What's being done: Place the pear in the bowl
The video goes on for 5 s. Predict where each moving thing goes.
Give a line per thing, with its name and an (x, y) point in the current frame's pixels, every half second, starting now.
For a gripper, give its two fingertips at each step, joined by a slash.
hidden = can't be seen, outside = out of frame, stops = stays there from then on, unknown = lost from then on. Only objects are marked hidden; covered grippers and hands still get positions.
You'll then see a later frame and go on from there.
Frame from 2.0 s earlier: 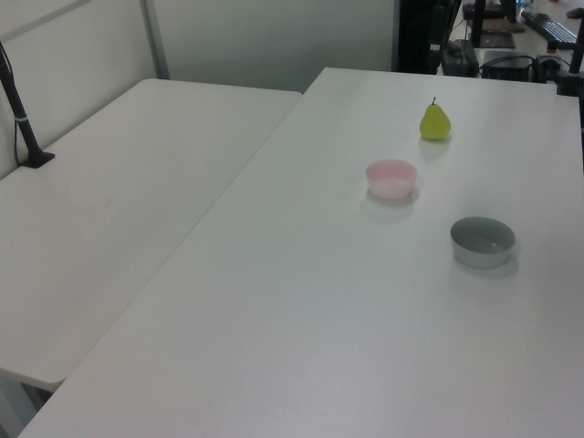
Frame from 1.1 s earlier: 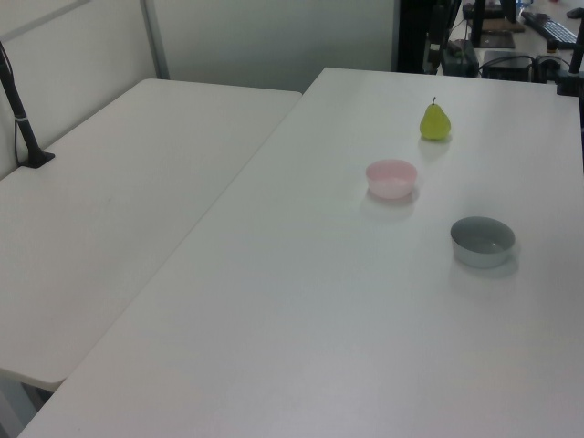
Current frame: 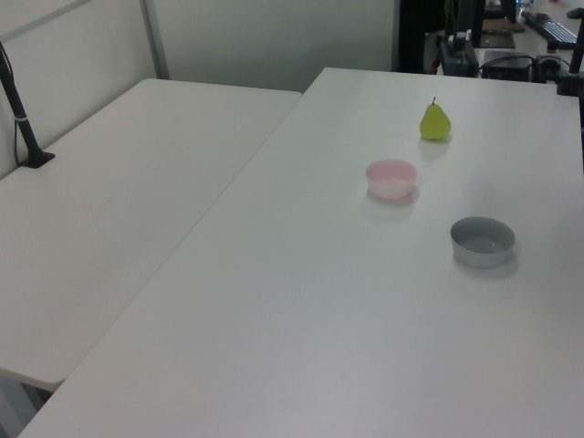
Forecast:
green pear: (435, 123) (435, 123) (435, 123) (435, 123) (435, 123) (435, 123) (435, 123) (435, 124) (439, 103) (445, 78) (448, 61)
gripper: (450, 36)/(457, 50) (464, 25)/(468, 40) (451, 29)/(455, 47) (441, 63)/(443, 81) (447, 85)/(444, 101) (443, 102)/(440, 118) (438, 112)/(435, 127) (436, 116)/(434, 127) (439, 100)/(437, 110) (444, 73)/(443, 82) (450, 50)/(450, 57)

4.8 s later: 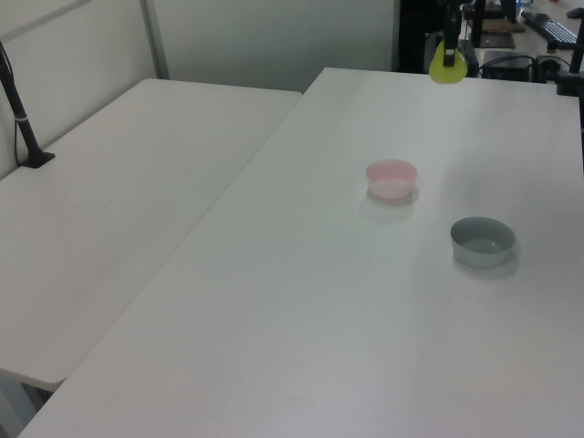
green pear: (448, 64) (449, 56) (433, 56) (420, 87) (407, 119) (396, 149) (391, 169) stops
gripper: (449, 59)/(448, 67) (449, 49)/(450, 56) (434, 48)/(434, 56) (420, 78)/(419, 87) (410, 112)/(409, 123) (398, 141)/(398, 153) (392, 160)/(392, 172) (392, 165)/(391, 178) (390, 150)/(388, 170) (403, 110)/(402, 126) (436, 61)/(432, 73)

